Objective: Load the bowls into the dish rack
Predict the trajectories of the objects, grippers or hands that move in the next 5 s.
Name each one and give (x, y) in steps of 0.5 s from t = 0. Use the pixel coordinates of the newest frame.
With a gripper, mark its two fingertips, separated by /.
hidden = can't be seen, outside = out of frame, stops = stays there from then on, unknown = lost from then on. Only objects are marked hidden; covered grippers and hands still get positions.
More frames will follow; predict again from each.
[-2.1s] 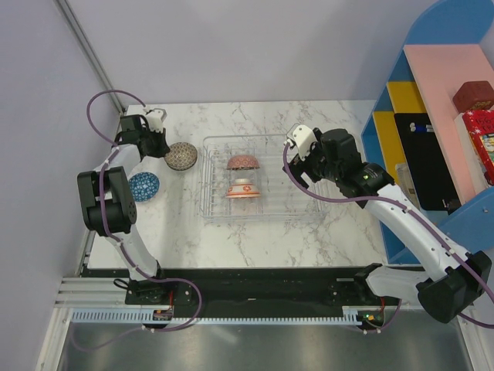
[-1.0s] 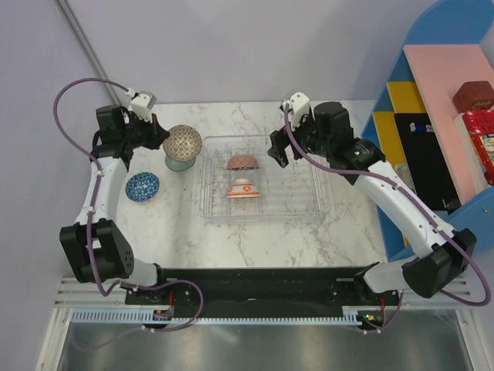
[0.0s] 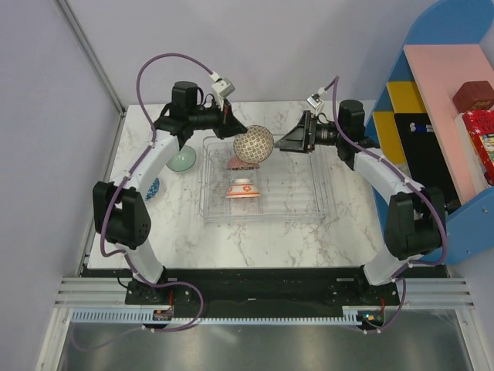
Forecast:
brown patterned bowl: (253, 145) (263, 148) (265, 151) (267, 150) (268, 151) (270, 152) (280, 151) (288, 149) (286, 147) (284, 148) (283, 158)
robot's left gripper: (247, 130)/(247, 130) (258, 133)/(258, 133) (261, 135)/(261, 135) (263, 134)/(263, 134) (264, 132)/(264, 132) (266, 130)/(266, 130) (252, 126)/(264, 136) (260, 123)/(278, 137) (270, 146)/(281, 154) (274, 143)/(275, 143) (275, 153)/(275, 153)
robot's right gripper: (276, 145)/(280, 148) (275, 152)/(279, 156) (275, 150)/(278, 154) (275, 150)/(277, 154) (274, 154)/(275, 157) (273, 158)/(273, 159) (282, 154)/(283, 154) (300, 147)/(301, 147) (303, 143)/(305, 142) (300, 146)/(301, 145) (279, 149)/(300, 139)

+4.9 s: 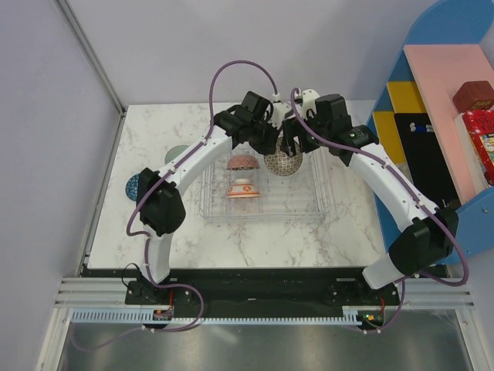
robot's left gripper: (274, 151)/(274, 151) (273, 155)/(273, 155) (271, 150)/(271, 150) (274, 149)/(274, 150) (275, 152)/(275, 152) (275, 153)/(275, 153) (274, 151)/(274, 152) (273, 152)/(273, 152) (272, 151)/(272, 151) (272, 151)/(272, 152) (267, 145)/(279, 161)
robot's right gripper: (282, 148)/(302, 139) (287, 149)/(304, 141) (280, 160)/(288, 158) (282, 159)/(287, 158) (287, 156)/(292, 155) (288, 155)/(290, 156) (288, 155)/(290, 156) (287, 154)/(290, 156) stops

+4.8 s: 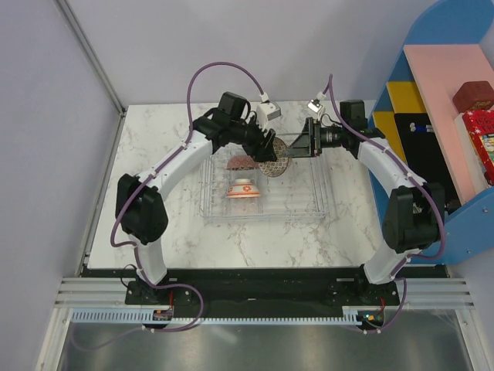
brown patterned bowl: (275, 157) (285, 155) (304, 158) (298, 159) hidden (299, 157) (300, 157) (299, 159) hidden (298, 163) (298, 163)
robot's left gripper: (270, 149)/(277, 159) (240, 133)/(255, 147) (169, 147)/(189, 151) (159, 158)/(176, 159) (160, 157)/(177, 159) (161, 158)/(178, 160) (162, 158)/(178, 161) (162, 159)/(178, 161) (159, 157)/(176, 158) (166, 155)/(185, 158) (162, 154)/(182, 157)
robot's right gripper: (284, 154)/(288, 155) (289, 153)/(298, 154) (299, 160)/(316, 153) (291, 163)/(307, 148) (293, 163)/(305, 147) (289, 169)/(299, 152) (292, 168)/(301, 152) (291, 174)/(302, 153) (290, 171)/(306, 148) (309, 151)/(334, 131) (309, 152)/(334, 133)

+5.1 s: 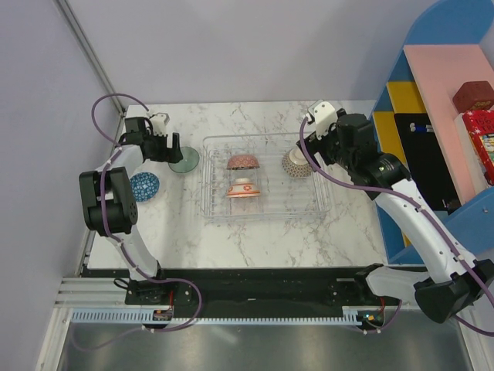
pale green bowl: (184, 159) (184, 159) (192, 157) (233, 155) (249, 164) (254, 164) (256, 163) (256, 163) (261, 161) (281, 164) hidden
robot's left gripper: (162, 154)/(182, 157) (179, 160)/(181, 160) (175, 148)/(175, 148) (237, 150)/(237, 150) (247, 152)/(247, 152) (253, 150)/(253, 150) (254, 148)/(254, 148) (254, 148)/(254, 148) (247, 136)/(260, 154) (174, 133)/(195, 142) (122, 170)/(146, 168)
robot's right gripper: (308, 152)/(333, 133) (306, 152)/(331, 133) (292, 153)/(315, 139) (270, 147)/(280, 141) (268, 154)/(271, 154) (267, 156)/(270, 157) (262, 165)/(263, 165) (262, 165)/(263, 166) (266, 164)/(267, 164) (279, 165)/(290, 161) (290, 184)/(306, 172)

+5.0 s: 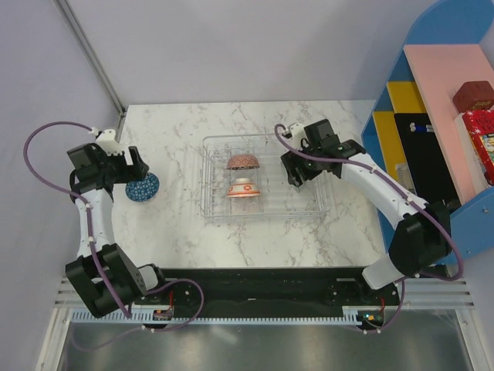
pale green bowl: hidden (301, 184) (302, 187) (303, 193) (303, 195) (302, 196) (301, 196) (301, 196) (301, 196) (301, 196) (301, 201)
blue patterned bowl: (143, 187) (143, 187) (143, 187) (143, 187) (143, 187) (143, 187) (143, 187) (143, 187) (143, 187) (141, 184) (147, 173)
robot's left gripper: (125, 168)/(148, 167) (120, 175)/(143, 173) (118, 176)/(141, 173) (118, 176)/(141, 173) (118, 176)/(141, 173) (118, 176)/(141, 173) (116, 175)/(139, 173) (117, 175)/(130, 174) (118, 184)/(132, 182) (130, 183)/(130, 183) (133, 172)/(133, 172)
robot's right gripper: (290, 181)/(306, 170) (299, 191)/(315, 177) (301, 192)/(314, 176) (299, 198)/(312, 179) (297, 205)/(309, 183) (292, 207)/(305, 184) (290, 202)/(305, 182) (286, 179)/(303, 163) (283, 182)/(299, 167) (285, 181)/(301, 167) (289, 192)/(304, 181)

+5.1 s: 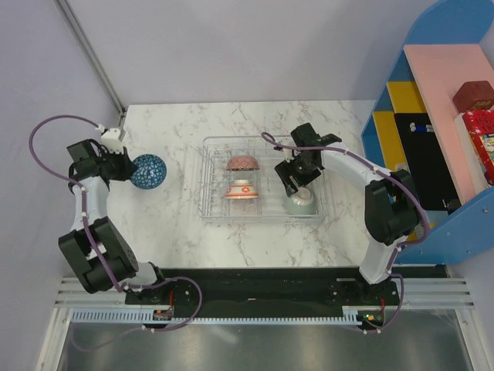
blue patterned bowl: (148, 172) (186, 146) (241, 149) (262, 161) (267, 159) (268, 157) stops
robot's left gripper: (136, 167)/(136, 167) (172, 128)/(172, 128) (239, 135)/(239, 135) (263, 149)/(263, 149) (266, 144)/(266, 144) (266, 141)/(266, 141) (267, 139)/(267, 139) (268, 139)/(268, 139) (267, 139)/(267, 139) (269, 139)/(269, 139) (267, 134)/(271, 143)
robot's right gripper: (288, 195)/(303, 185) (291, 196)/(308, 182) (273, 162)/(286, 153) (276, 152)/(278, 154) (277, 155)/(278, 158) (278, 154)/(278, 156) (274, 162)/(273, 164) (276, 163)/(274, 164) (279, 158)/(277, 158) stops

